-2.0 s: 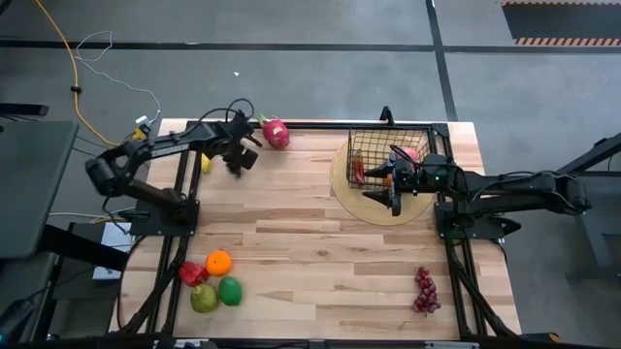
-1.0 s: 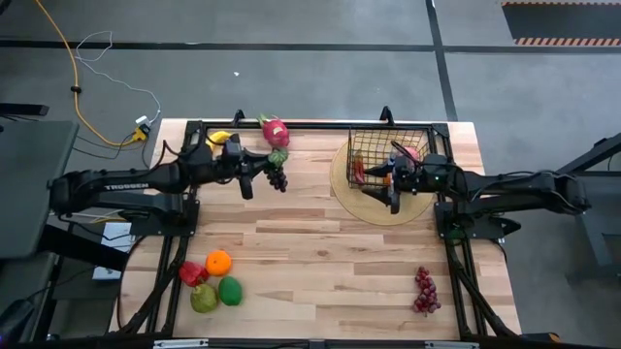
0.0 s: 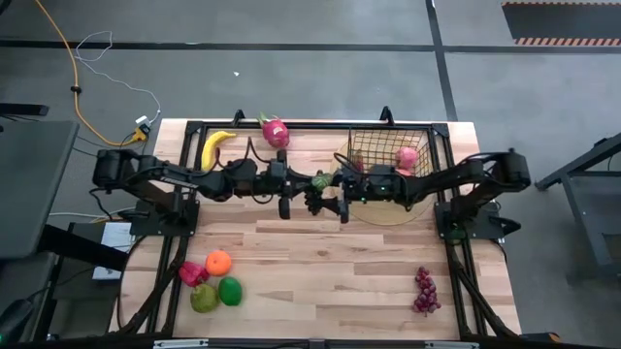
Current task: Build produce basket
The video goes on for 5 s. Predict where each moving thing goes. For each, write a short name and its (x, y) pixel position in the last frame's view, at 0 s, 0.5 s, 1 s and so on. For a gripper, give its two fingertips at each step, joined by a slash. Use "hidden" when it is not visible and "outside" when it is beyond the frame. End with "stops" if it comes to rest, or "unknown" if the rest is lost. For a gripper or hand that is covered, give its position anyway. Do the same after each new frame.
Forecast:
black grape bunch: (316, 193) (317, 193) (321, 188) (326, 180) (352, 163) (372, 153) (373, 158) stops
robot's left gripper: (316, 180)/(316, 183) (317, 179)/(317, 183) (317, 175)/(318, 187) (306, 169)/(307, 187) (277, 165)/(278, 184) (263, 167)/(265, 184) (264, 167)/(265, 184) (263, 165)/(265, 183) (263, 166)/(265, 183) (264, 169)/(265, 186) (265, 171)/(265, 189)
robot's right gripper: (312, 201)/(313, 184) (309, 205)/(310, 188) (309, 200)/(309, 192) (315, 194)/(316, 188) (352, 169)/(354, 163) (374, 149)/(379, 146) (372, 163)/(378, 161) (369, 164)/(380, 159) (359, 169)/(368, 158) (342, 203)/(347, 186) (350, 210)/(352, 194)

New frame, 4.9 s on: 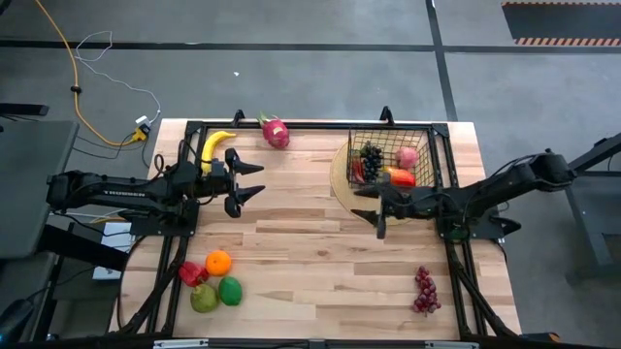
green lime: (230, 291) (230, 291) (230, 291) (230, 291) (230, 291) hidden hidden (273, 237) (279, 213) (304, 196) (313, 197)
robot's left gripper: (264, 169)/(265, 186) (265, 174)/(265, 191) (270, 215)/(263, 234) (257, 256)/(246, 282) (242, 273)/(229, 297) (239, 280)/(223, 301) (241, 276)/(226, 295) (266, 258)/(256, 276) (290, 197)/(286, 218) (316, 189)/(314, 209) (324, 187)/(323, 207)
robot's right gripper: (350, 210)/(353, 194) (350, 210)/(352, 194) (350, 210)/(352, 194) (350, 210)/(352, 194) (350, 211)/(353, 195) (351, 212)/(353, 196) (351, 211)/(353, 196) (351, 212)/(353, 196) (350, 210)/(353, 194) (333, 198)/(337, 182) (325, 200)/(328, 183)

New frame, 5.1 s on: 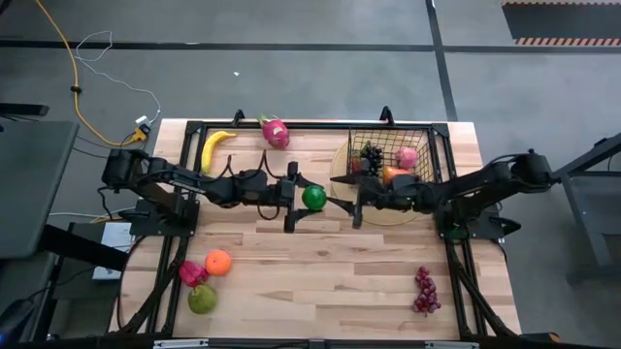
green lime: (313, 198) (313, 190) (315, 191) (319, 191) (322, 191) (320, 190) (319, 190) (320, 193) (321, 191) (321, 188) (331, 179)
robot's left gripper: (324, 185)/(324, 205) (322, 179)/(324, 199) (323, 182)/(323, 203) (332, 181)/(332, 202) (333, 183)/(333, 204) (329, 181)/(329, 201) (329, 181)/(329, 201) (330, 183)/(330, 204) (331, 180)/(332, 201) (331, 178)/(332, 199) (320, 170)/(323, 193)

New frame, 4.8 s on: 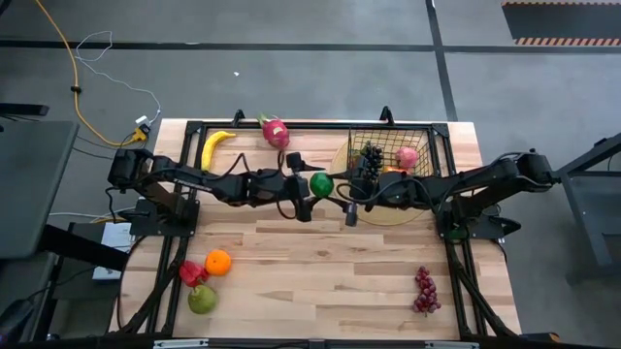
green lime: (321, 184) (345, 172) (382, 150) (387, 148) (386, 152) (389, 158) stops
robot's left gripper: (325, 170)/(329, 193) (298, 162)/(302, 186) (260, 164)/(263, 188) (262, 172)/(261, 195) (262, 172)/(262, 195) (261, 171)/(262, 193) (261, 170)/(262, 193) (264, 178)/(267, 199) (236, 229)/(239, 249) (219, 245)/(224, 265) (216, 252)/(221, 272)
robot's right gripper: (323, 196)/(326, 179) (343, 183)/(348, 166) (381, 150)/(393, 140) (383, 151)/(396, 147) (382, 154)/(395, 149) (379, 152)/(396, 143) (362, 188)/(368, 168) (362, 193)/(366, 172) stops

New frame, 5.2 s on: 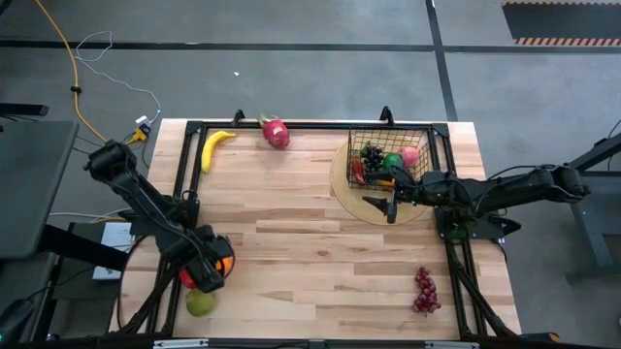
orange: (220, 264) (228, 252) (279, 215) (306, 191) (312, 190) (312, 192) (312, 193) (341, 174) (376, 149) (370, 151) (366, 152)
robot's left gripper: (216, 251)/(221, 272) (228, 241)/(230, 258) (281, 204)/(281, 225) (306, 180)/(306, 199) (313, 179)/(313, 198) (313, 181)/(312, 201) (314, 181)/(311, 205) (289, 171)/(287, 195) (265, 172)/(263, 196) stops
robot's right gripper: (362, 197)/(367, 176) (362, 197)/(367, 177) (353, 197)/(356, 180) (331, 205)/(334, 181) (313, 206)/(316, 182) (311, 207)/(313, 182) (311, 205)/(313, 186) (340, 185)/(346, 166) (371, 159)/(384, 145) (367, 162)/(379, 152) (360, 163)/(372, 153)

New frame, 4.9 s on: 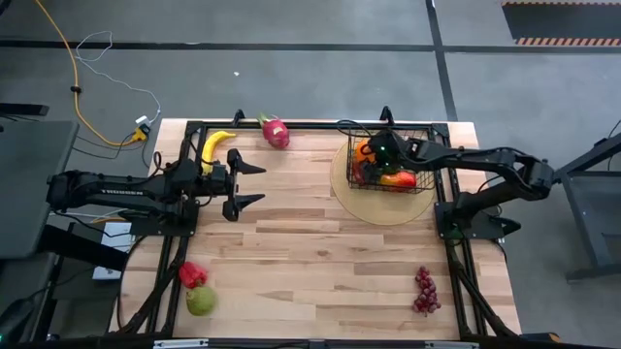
robot's left gripper: (266, 171)/(265, 194) (266, 171)/(265, 194) (266, 171)/(265, 194) (266, 171)/(265, 195) (266, 171)/(265, 195) (266, 171)/(265, 195) (266, 171)/(265, 195) (267, 173)/(265, 195) (252, 137)/(268, 148) (212, 149)/(230, 155) (207, 141)/(227, 140)
robot's right gripper: (360, 163)/(372, 154) (360, 162)/(372, 154) (355, 163)/(368, 155) (357, 162)/(371, 153) (358, 157)/(375, 145) (362, 182)/(370, 162) (368, 192)/(369, 169) (361, 196)/(363, 173) stops

